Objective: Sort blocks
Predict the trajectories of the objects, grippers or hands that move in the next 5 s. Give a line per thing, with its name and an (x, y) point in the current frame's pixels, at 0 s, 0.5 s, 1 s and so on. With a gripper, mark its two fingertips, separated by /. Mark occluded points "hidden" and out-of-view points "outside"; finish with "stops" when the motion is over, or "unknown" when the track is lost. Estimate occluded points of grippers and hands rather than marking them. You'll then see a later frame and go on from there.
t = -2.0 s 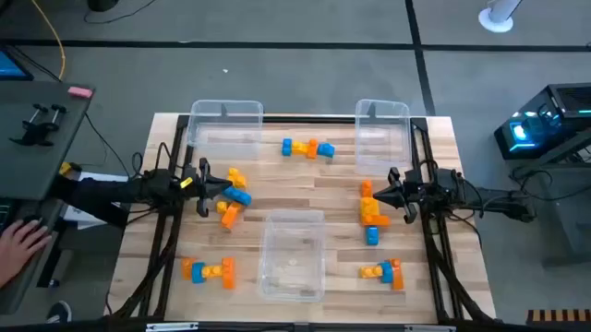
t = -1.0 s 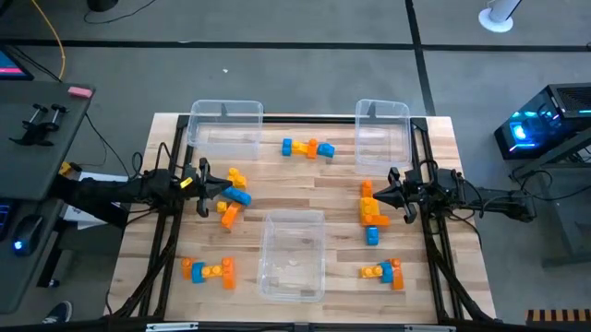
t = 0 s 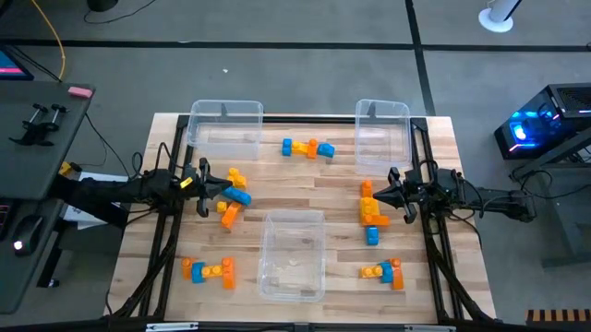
orange sloped block: (230, 216) (230, 216) (230, 216) (230, 216) (230, 216) (230, 216) (230, 216) (230, 216) hidden hidden (245, 182)
robot's left gripper: (233, 184)/(233, 184) (233, 184)/(233, 184) (233, 184)/(233, 184) (219, 164)/(219, 164) (224, 184)/(224, 185) (211, 239)/(213, 245) (214, 234)/(222, 240) (219, 224)/(228, 229) (222, 216)/(231, 223) (226, 221)/(233, 227) (241, 175)/(244, 179)

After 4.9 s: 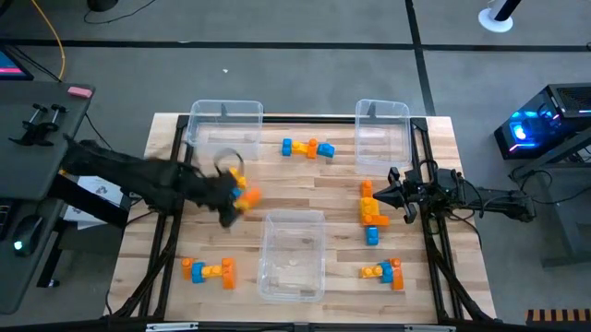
orange sloped block: (248, 197) (230, 123) (237, 137) (233, 142) stops
long orange block: (228, 273) (228, 273) (228, 273) (228, 273) (228, 273) (228, 273) (228, 273) (228, 273) (228, 273) (230, 260) (235, 225)
robot's left gripper: (240, 202)/(243, 207) (222, 131)/(227, 136) (224, 130)/(234, 139) (206, 204)/(211, 215) (198, 246)/(196, 263) (230, 251)/(217, 264) (235, 251)/(223, 263) (235, 255)/(226, 269) (229, 254)/(227, 270) (229, 256)/(227, 271) (226, 256)/(226, 261)

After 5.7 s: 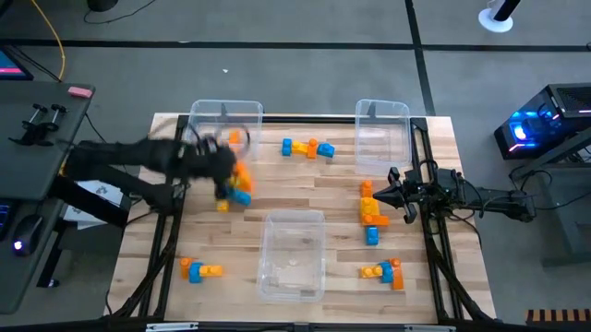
long orange block: (243, 176) (226, 113) (240, 138) stops
robot's left gripper: (233, 161)/(235, 166) (213, 106)/(219, 111) (233, 129)/(240, 137) (213, 219)/(216, 233) (276, 152)/(281, 162) (309, 122)/(317, 132) (313, 126)/(319, 137) (318, 131)/(321, 143) (337, 139)/(340, 151) (317, 131)/(324, 141) (308, 135)/(315, 144)

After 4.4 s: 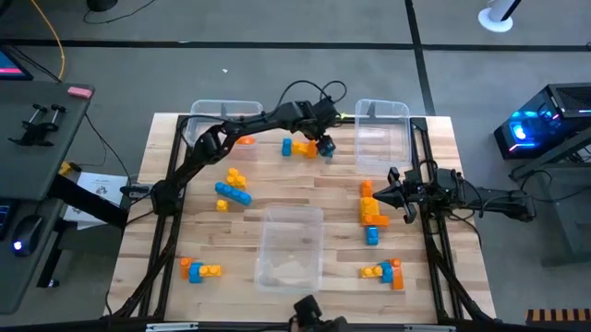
small orange block: (312, 148) (309, 150) (308, 150) (308, 150) (308, 150) (308, 150) (309, 148) (303, 119) (256, 125) (224, 134) (211, 138)
robot's left gripper: (319, 132)/(326, 141) (309, 134)/(316, 143) (308, 131)/(314, 141) (306, 139)/(312, 149) (307, 140)/(312, 148) (307, 142)/(311, 148) (310, 143)/(311, 145) (309, 109)/(311, 112) (250, 108)/(252, 111) (216, 120)/(223, 124) (239, 121)/(248, 129)

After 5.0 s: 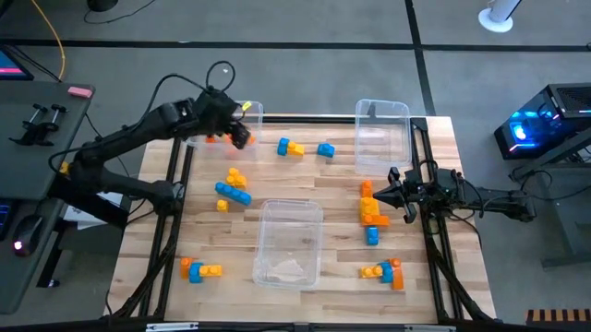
long orange block: (397, 274) (397, 274) (397, 274) (397, 274) (397, 274) (397, 274) (400, 276) (368, 234) (327, 190) (302, 200) (296, 246)
robot's left gripper: (239, 121)/(248, 129) (279, 162)/(275, 171) (259, 121)/(255, 129) (241, 119)/(237, 128) (227, 136)/(219, 146) (225, 140)/(216, 149) (225, 135)/(217, 144) (218, 119)/(213, 133) (281, 161)/(276, 172) (293, 167)/(285, 174) (292, 171)/(284, 178)
robot's right gripper: (373, 196)/(373, 196) (373, 195)/(373, 195) (417, 155)/(417, 155) (397, 228)/(398, 228) (396, 265)/(412, 260) (392, 264)/(406, 263) (395, 264)/(402, 264) (389, 242)/(396, 241) (327, 169)/(331, 166) (306, 168)/(308, 164) (307, 170)/(307, 168)

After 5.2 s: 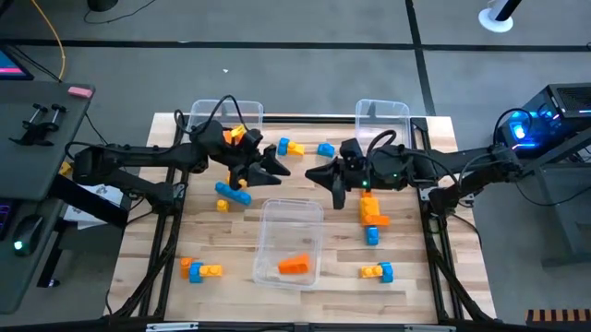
robot's left gripper: (289, 176)/(281, 183) (272, 207)/(259, 211) (289, 227)/(283, 240) (299, 253)/(292, 265) (295, 256)/(292, 268) (295, 258)/(290, 271) (301, 259)/(297, 273) (301, 262)/(297, 276) (300, 261)/(297, 274) (300, 252)/(297, 266) (298, 250)/(296, 264)
robot's right gripper: (306, 175)/(307, 173) (290, 197)/(290, 184) (295, 171)/(300, 149) (314, 170)/(318, 149) (315, 168)/(322, 148) (316, 152)/(328, 135) (317, 154)/(328, 137) stops

